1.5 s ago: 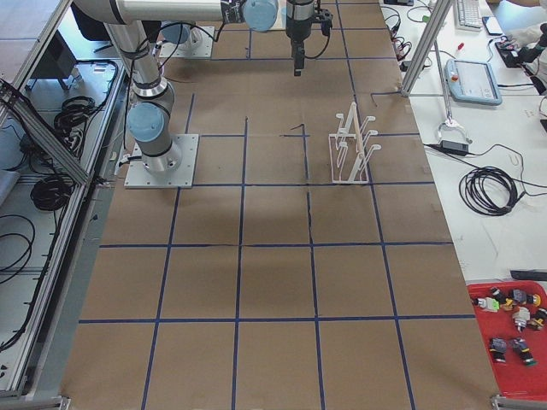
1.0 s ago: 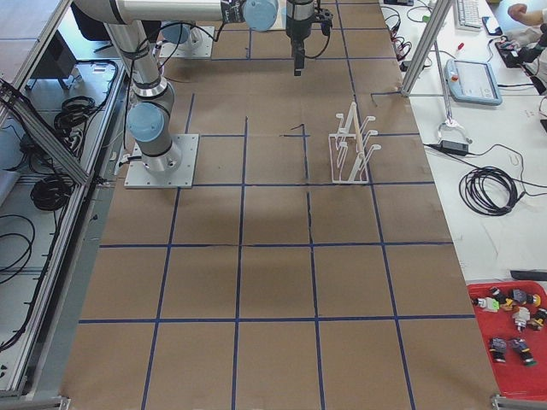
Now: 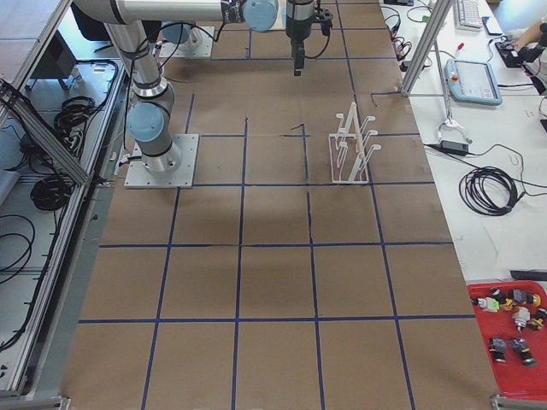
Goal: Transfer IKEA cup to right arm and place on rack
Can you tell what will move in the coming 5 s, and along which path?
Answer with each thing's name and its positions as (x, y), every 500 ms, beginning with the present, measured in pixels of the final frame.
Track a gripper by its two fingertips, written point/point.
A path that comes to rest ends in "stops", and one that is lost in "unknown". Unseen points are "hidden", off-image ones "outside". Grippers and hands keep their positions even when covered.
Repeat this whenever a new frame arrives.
robot's left gripper: outside outside outside outside outside/(294, 5) (292, 9)/(293, 18) (291, 12)/(292, 21) (290, 16)/(291, 20) (290, 16)/(290, 16) (291, 1)/(291, 1) outside
robot's right gripper: (295, 58)/(297, 75) (295, 58)/(297, 75) (295, 58)/(297, 75) (296, 58)/(298, 75) (302, 58)/(305, 75) (315, 54)/(318, 73) (321, 44)/(324, 65) (322, 31)/(324, 55) (321, 15)/(319, 43) (312, 13)/(309, 40) (308, 13)/(304, 39)

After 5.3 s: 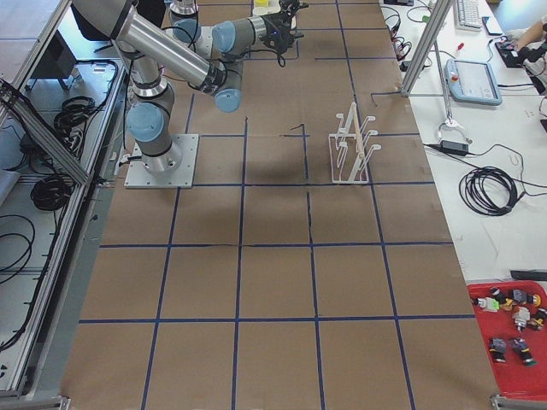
light blue cup: hidden hidden (333, 7) (327, 12) (317, 20) (312, 24) stops
robot's left gripper: outside outside outside (316, 17)/(315, 17) (304, 24)/(303, 24) (302, 25)/(302, 25) (302, 25)/(302, 25) (302, 25)/(302, 25) (302, 25)/(301, 25) stops
robot's right gripper: (308, 8)/(304, 34) (308, 6)/(304, 32) (309, 8)/(304, 34) (311, 15)/(303, 38) (316, 29)/(305, 49) (313, 32)/(300, 51) (310, 30)/(296, 48) (315, 24)/(301, 43) (324, 21)/(309, 40) stops

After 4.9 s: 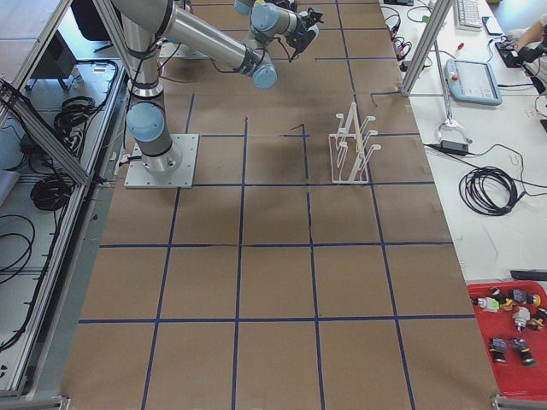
light blue cup: (309, 26) (309, 27) (309, 27) (310, 28) (321, 34) (331, 40) (345, 49) (360, 65) (372, 81) (377, 97) (372, 114)
robot's left gripper: (298, 27)/(298, 27) (298, 27)/(298, 27) (298, 27)/(298, 27) (302, 24)/(298, 25) (310, 17)/(296, 21) (315, 7)/(301, 11) (325, 3)/(315, 7) outside outside outside outside
robot's right gripper: (323, 24)/(308, 42) (321, 23)/(306, 41) (319, 24)/(306, 40) (318, 24)/(308, 38) (318, 24)/(308, 38) (332, 30)/(322, 44) (355, 43)/(347, 59) (372, 62)/(366, 80) (382, 79)/(381, 94) (387, 88)/(387, 102) (382, 103)/(381, 117)

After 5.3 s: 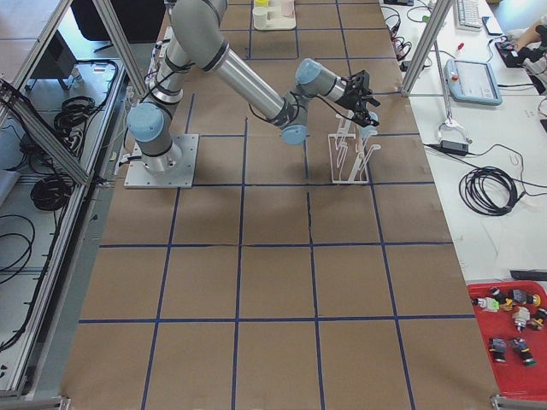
white cup: (260, 18) (260, 18) (260, 18) hidden hidden hidden hidden hidden hidden hidden (340, 2)
robot's left gripper: outside outside/(264, 2) (263, 5)/(263, 15) (262, 12)/(262, 21) (261, 14)/(261, 23) (262, 16)/(262, 19) (267, 9)/(267, 10) outside outside outside outside
robot's right gripper: (381, 107)/(380, 121) (379, 106)/(377, 126) (382, 95)/(381, 115) (380, 67)/(379, 88) (365, 41)/(364, 66) (347, 28)/(343, 55) (334, 21)/(327, 49) (329, 21)/(318, 45) (329, 24)/(316, 46) (329, 26)/(316, 48) (329, 30)/(315, 51)

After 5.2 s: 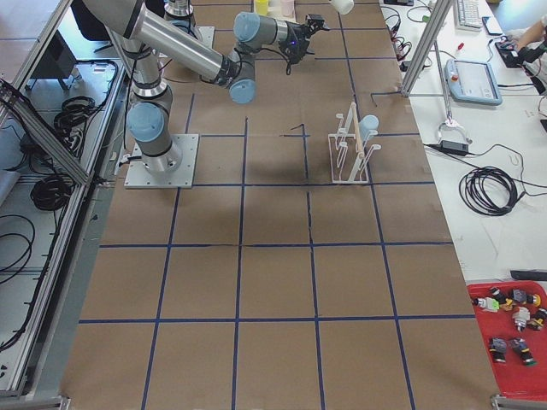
white cup: (340, 2) (325, 22) (321, 26) (318, 29) stops
robot's left gripper: outside (319, 22)/(319, 22) (311, 30)/(310, 30) stops
robot's right gripper: (328, 31)/(315, 52) (326, 34)/(311, 54) (322, 32)/(308, 52) (319, 31)/(305, 51) (324, 26)/(310, 46) (330, 26)/(316, 46) (333, 28)/(318, 48) (331, 27)/(317, 47) (330, 26)/(316, 45) (330, 27)/(320, 42) (330, 28)/(320, 42)

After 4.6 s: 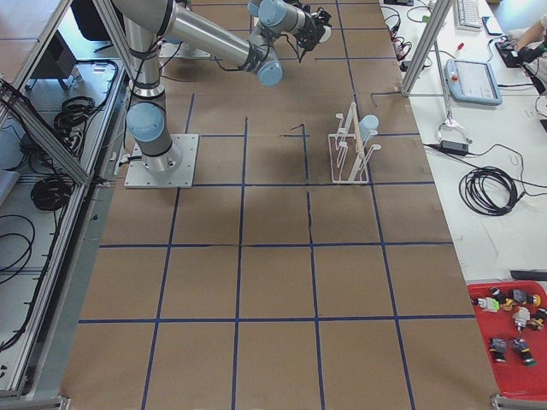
white cup: (320, 31) (320, 31) (323, 33) (337, 42) (354, 58) (370, 79) (385, 103) (386, 117) (384, 128) (382, 139) (376, 149)
robot's left gripper: (311, 30)/(309, 30) (314, 28)/(306, 29) (317, 20)/(301, 23) (321, 11)/(308, 15) outside outside outside outside stops
robot's right gripper: (330, 27)/(320, 42) (330, 28)/(320, 42) (330, 28)/(320, 42) (340, 30)/(331, 45) (360, 51)/(353, 69) (379, 73)/(376, 91) (393, 97)/(394, 114) (405, 109)/(409, 125) (397, 121)/(400, 137) (392, 131)/(395, 146) (385, 133)/(388, 152)

